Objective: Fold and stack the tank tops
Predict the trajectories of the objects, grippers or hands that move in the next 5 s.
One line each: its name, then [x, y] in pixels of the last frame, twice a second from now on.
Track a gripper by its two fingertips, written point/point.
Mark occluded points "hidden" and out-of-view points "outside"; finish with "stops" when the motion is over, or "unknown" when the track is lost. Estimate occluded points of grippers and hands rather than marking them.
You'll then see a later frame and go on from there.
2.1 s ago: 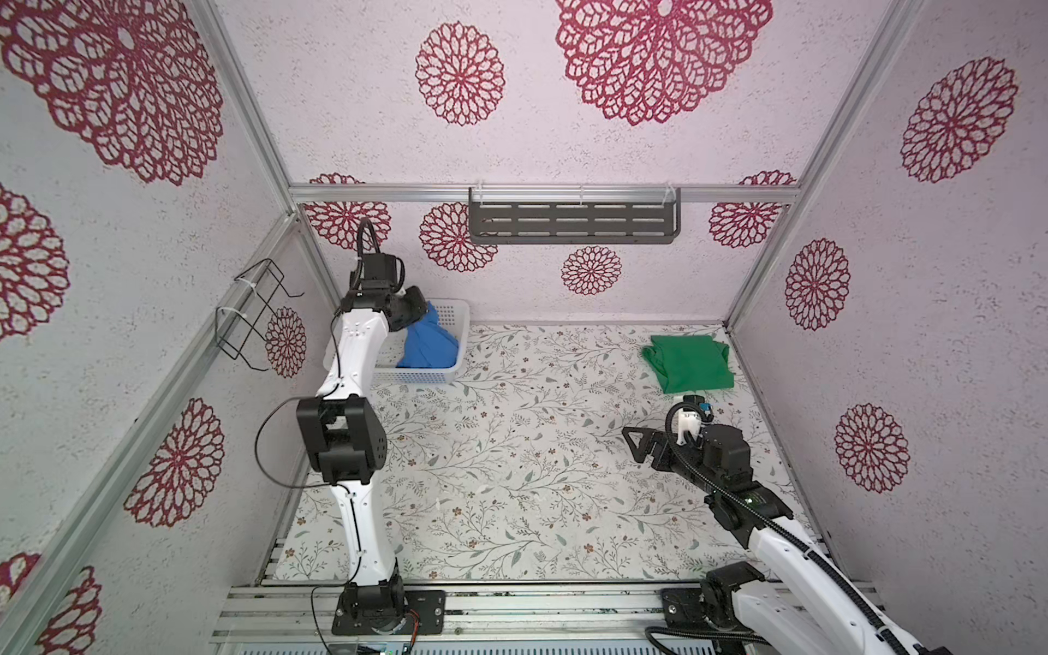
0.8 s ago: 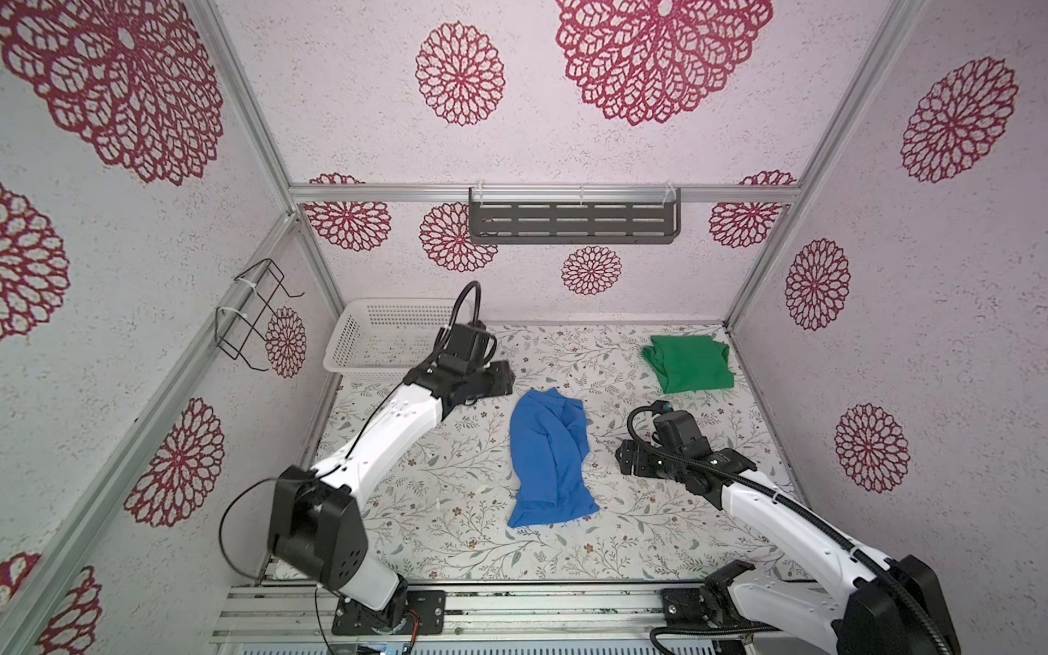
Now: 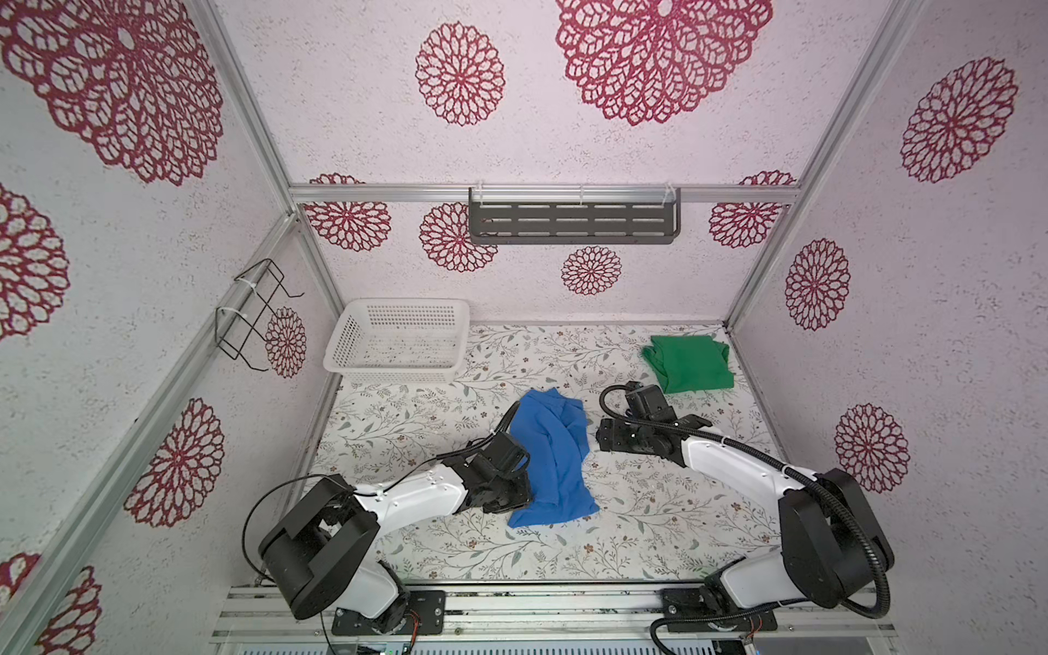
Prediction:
blue tank top: [550, 458] [541, 459] [504, 463] [502, 462] [507, 460] [545, 447] [545, 447] [547, 442] [540, 427] [546, 436] [544, 441]
robot's left gripper: [525, 500]/[531, 498] [491, 448]/[492, 448] [446, 439]/[446, 439] [456, 435]/[456, 435] [435, 450]/[435, 450] [489, 418]/[498, 416] [553, 477]/[577, 479] [558, 491]/[558, 491] [484, 417]/[484, 417] [454, 432]/[454, 432] [465, 430]/[477, 423]
robot's right gripper: [598, 436]/[630, 439] [581, 431]/[607, 433] [571, 415]/[581, 415] [532, 433]/[551, 432] [575, 408]/[576, 409] [586, 392]/[587, 392] [589, 391]/[591, 391] [600, 383]/[601, 383] [631, 382]/[632, 383] [662, 387]/[663, 387] [578, 422]/[595, 421]

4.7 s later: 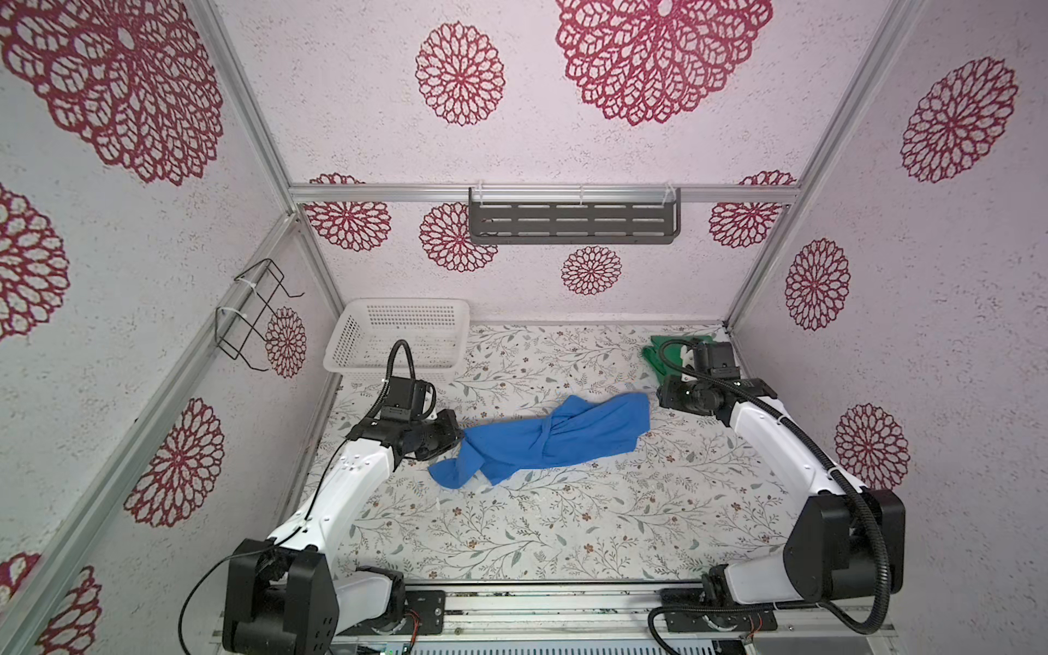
blue tank top: [549, 439] [540, 442] [544, 442] [548, 441] [546, 440] [534, 416] [522, 374] [533, 354] [533, 351] [532, 339] [536, 404]
robot's left gripper: [463, 434]/[463, 434] [451, 427]/[477, 412] [425, 475]/[440, 466] [443, 470]/[445, 469] [437, 468]/[438, 468] [418, 418]/[419, 418] [398, 296]/[399, 296] [401, 282]/[402, 282] [417, 263]/[418, 263] [401, 279]/[402, 279] [385, 308]/[386, 308]
robot's right gripper: [656, 393]/[676, 397] [534, 461]/[546, 458] [509, 481]/[521, 479] [484, 481]/[500, 477] [501, 476]/[502, 475] [570, 431]/[572, 431] [632, 344]/[634, 344] [663, 321]/[665, 321] [652, 290]/[654, 289] [690, 288]/[692, 287] [705, 316]/[707, 315]

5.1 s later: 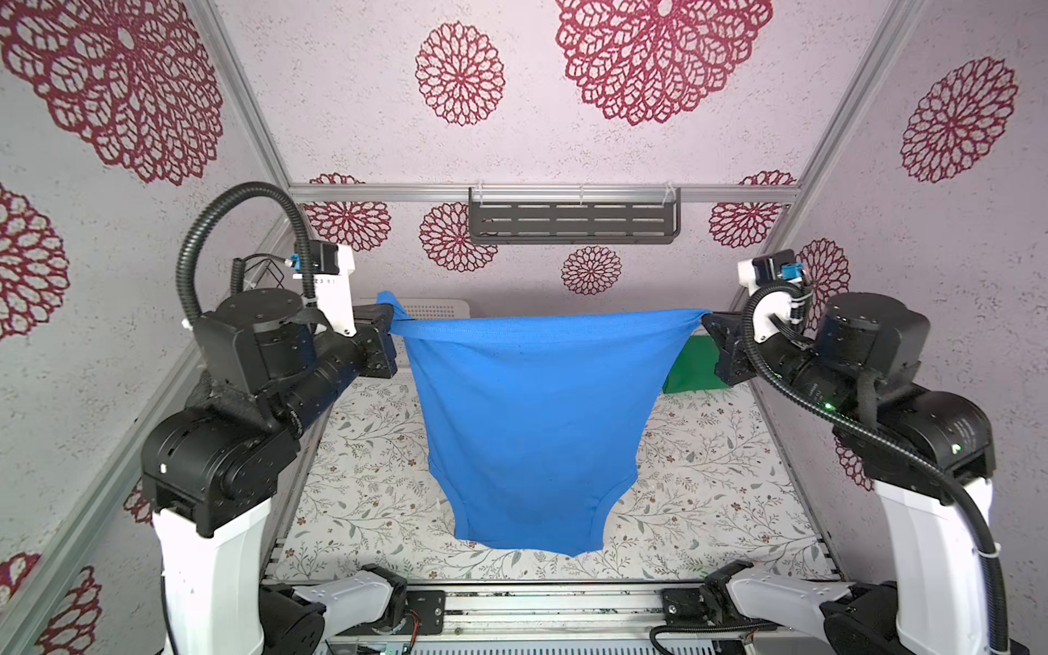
blue tank top: [537, 419] [531, 384] [539, 388] [548, 401] [554, 426] [557, 434] [557, 434] [556, 432] [554, 433] [550, 444] [551, 442]
robot's left gripper: [394, 306]/[395, 306] [426, 294]/[427, 294] [410, 300]/[411, 300] [397, 323]/[398, 323] [464, 321]/[477, 319] [442, 351]/[472, 342] [504, 450]/[519, 447] [502, 419]/[513, 414] [494, 382]/[508, 377] [458, 388]/[481, 385] [492, 464]/[510, 459]
robot's right gripper: [697, 316]/[699, 316] [659, 309]/[661, 308] [710, 306]/[712, 306] [729, 311]/[731, 310] [647, 337]/[652, 337] [628, 342]/[654, 342] [608, 423]/[618, 423] [602, 442]/[610, 442] [554, 503]/[566, 502] [619, 437]/[631, 438] [637, 434]/[647, 436]

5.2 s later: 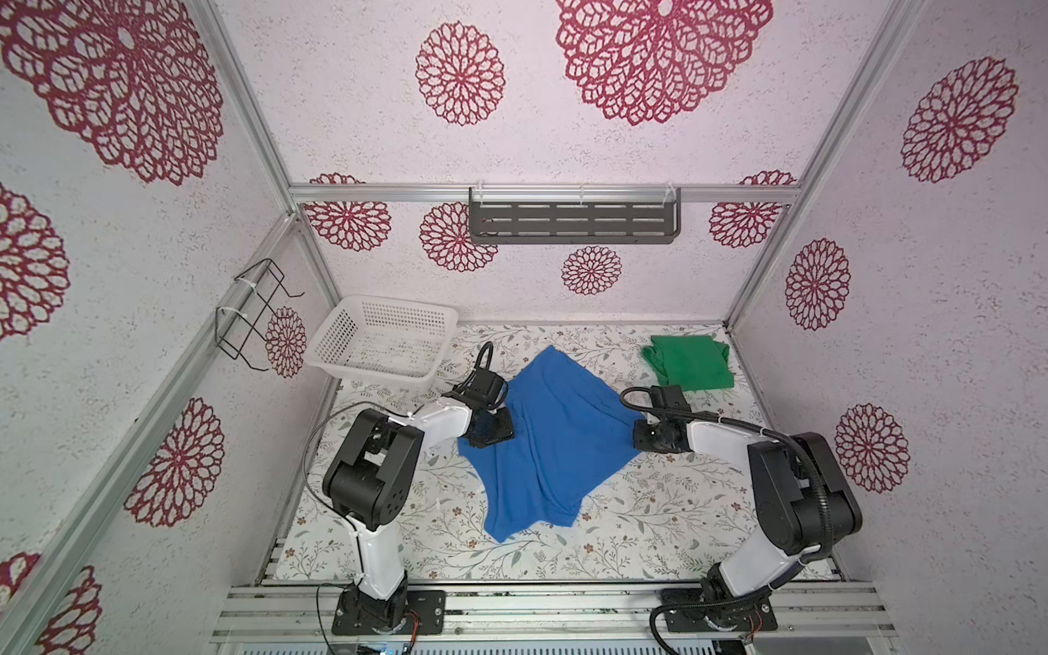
robot's left gripper: [496, 437]/[512, 432] [490, 401]/[505, 396] [469, 411]/[489, 406] [465, 443]/[487, 438] [460, 445]/[480, 439] [456, 441]/[475, 433] stops
robot's right gripper: [637, 440]/[646, 441] [646, 481]/[656, 484] [637, 441]/[649, 445] [631, 426]/[642, 428] [637, 427]/[638, 427] [641, 426]/[653, 428] [625, 420]/[641, 423] [631, 424]/[632, 424] [649, 425]/[650, 425] [657, 424]/[667, 425] [648, 453]/[657, 454]

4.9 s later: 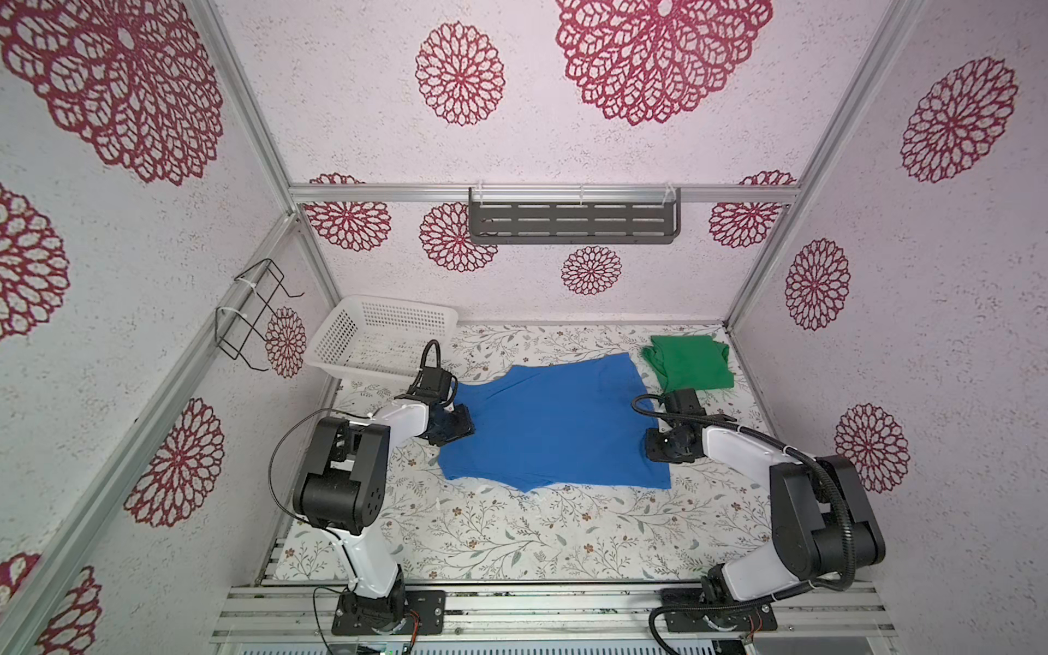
robot's left gripper: [455, 436]/[472, 429] [455, 436]/[472, 429] [455, 436]/[472, 429] [455, 437]/[473, 430] [456, 436]/[472, 429] [456, 431]/[472, 424] [456, 431]/[471, 423] [453, 429]/[469, 420] [451, 424]/[487, 415] [500, 499]/[517, 491] [513, 491]/[527, 483]
robot's right gripper: [648, 451]/[658, 453] [654, 454]/[656, 454] [671, 455]/[672, 455] [656, 429]/[667, 432] [641, 419]/[650, 421] [625, 389]/[634, 390] [614, 374]/[624, 376] [628, 384]/[649, 388] [650, 465]/[676, 472] [657, 488]/[675, 496] [656, 488]/[673, 496]

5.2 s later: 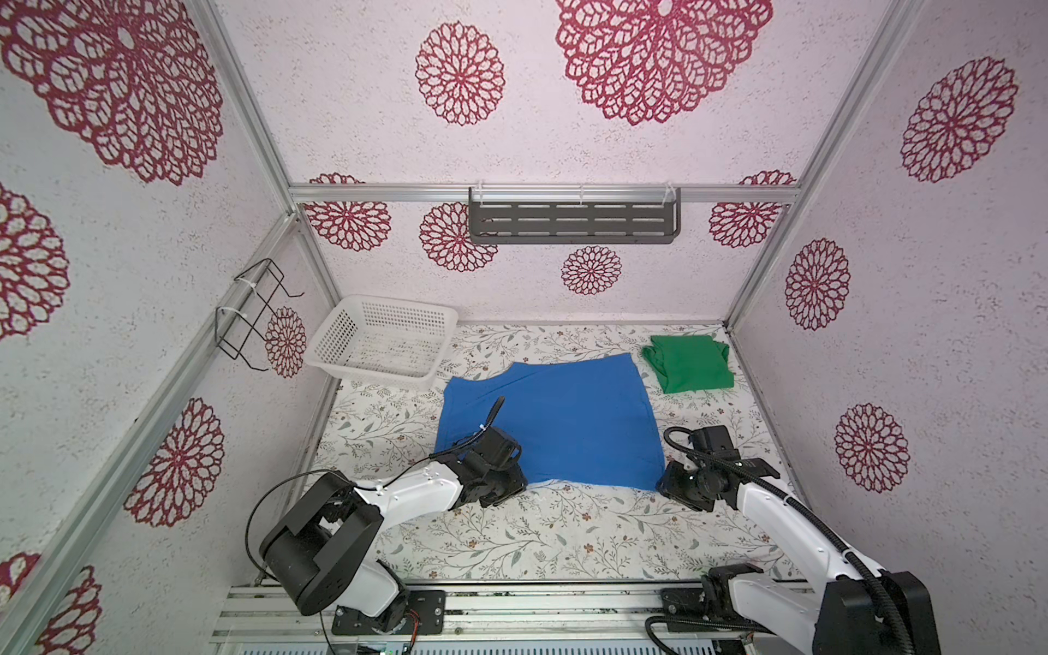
robot's left gripper: [514, 490]/[526, 483] [520, 491]/[525, 488] [521, 491]/[521, 491] [506, 509]/[506, 509] [502, 495]/[503, 495] [501, 477]/[501, 477] [502, 459]/[503, 459] [503, 447]/[504, 446] [490, 421]/[509, 419] [515, 453]/[529, 450] [497, 442]/[510, 439]
robot's right gripper: [657, 487]/[672, 495] [653, 486]/[669, 493] [660, 490]/[661, 491] [658, 504]/[659, 505] [655, 485]/[656, 485] [656, 469]/[657, 469] [655, 450]/[656, 450] [652, 434]/[653, 434] [647, 413]/[659, 416] [626, 436]/[632, 437] [639, 433]/[645, 435]

